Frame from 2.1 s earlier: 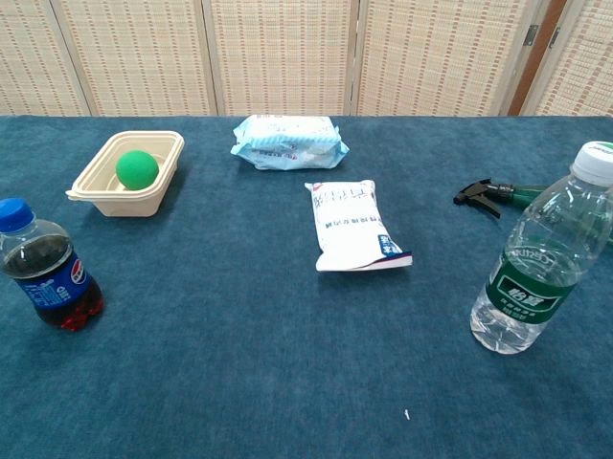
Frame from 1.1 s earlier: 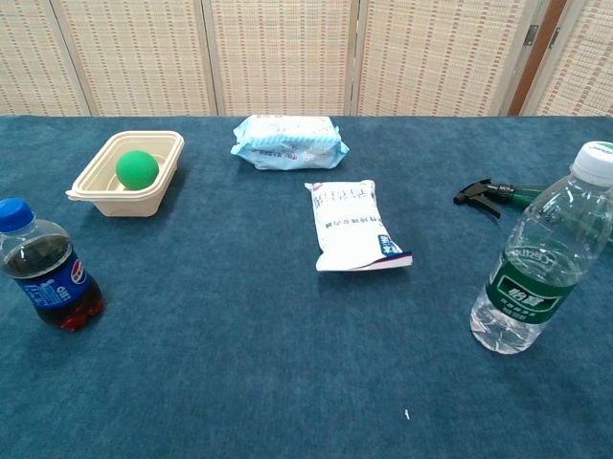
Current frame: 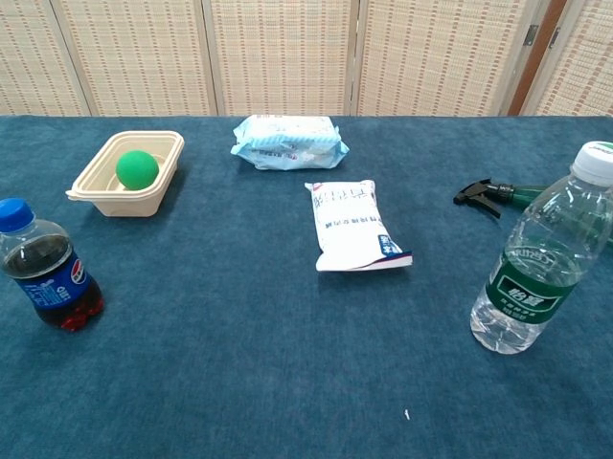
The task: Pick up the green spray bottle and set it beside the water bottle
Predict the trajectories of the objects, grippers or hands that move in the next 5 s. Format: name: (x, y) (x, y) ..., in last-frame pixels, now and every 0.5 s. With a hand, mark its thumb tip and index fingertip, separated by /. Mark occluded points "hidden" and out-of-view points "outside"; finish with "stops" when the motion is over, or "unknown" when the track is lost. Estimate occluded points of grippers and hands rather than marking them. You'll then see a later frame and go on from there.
grey robot hand: outside (611, 187)/(587, 125) (611, 199)/(584, 137) (607, 212)/(571, 152) (588, 215)/(550, 157) (567, 215)/(530, 160) (556, 217)/(522, 165) (553, 222)/(519, 172) (550, 226)/(514, 176) (550, 227)/(516, 187) (551, 226)/(518, 192)

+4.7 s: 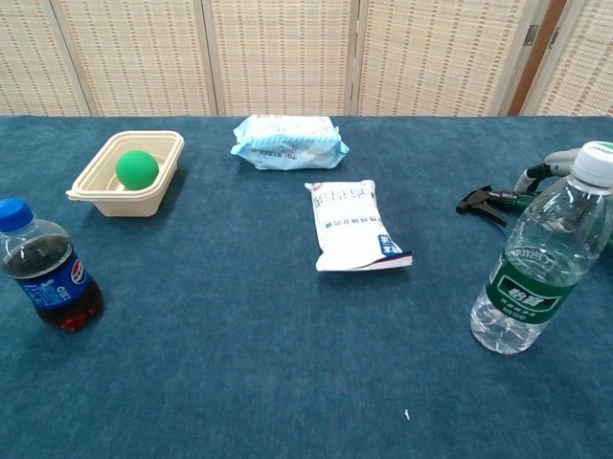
green spray bottle: (565, 211) (565, 211) (566, 215) (565, 216) (566, 216) (567, 215) (570, 207) (575, 191) (581, 163) (587, 131) (595, 80)
grey robot hand: (551, 227)/(517, 191) (552, 226)/(518, 192) (553, 229)/(521, 197) (552, 229)/(521, 199) (553, 229)/(523, 199) (555, 229)/(524, 198) (562, 218)/(528, 187) (577, 200)/(538, 165) (597, 175)/(560, 135) (611, 147)/(586, 105) outside

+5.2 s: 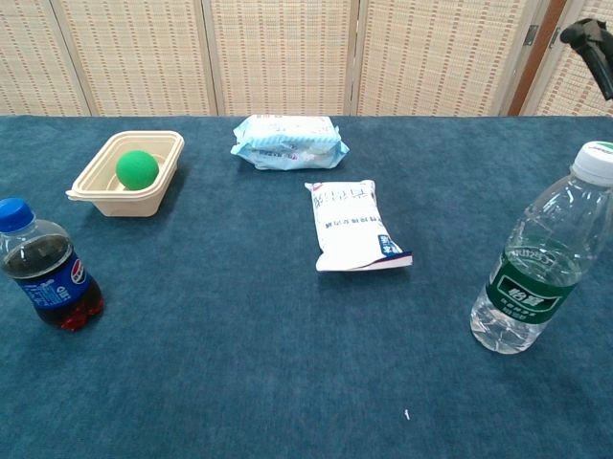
green spray bottle: (598, 55) hidden hidden hidden (607, 227) (603, 233) (602, 247) (599, 270) (598, 291) (598, 302) (598, 309)

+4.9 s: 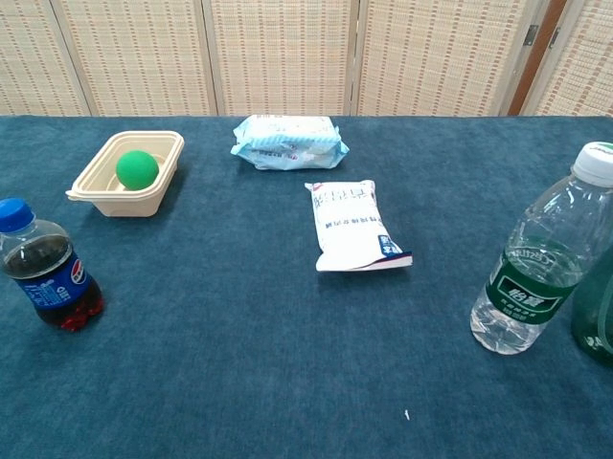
green spray bottle: (599, 309) (598, 311) (599, 315) (599, 318) stops

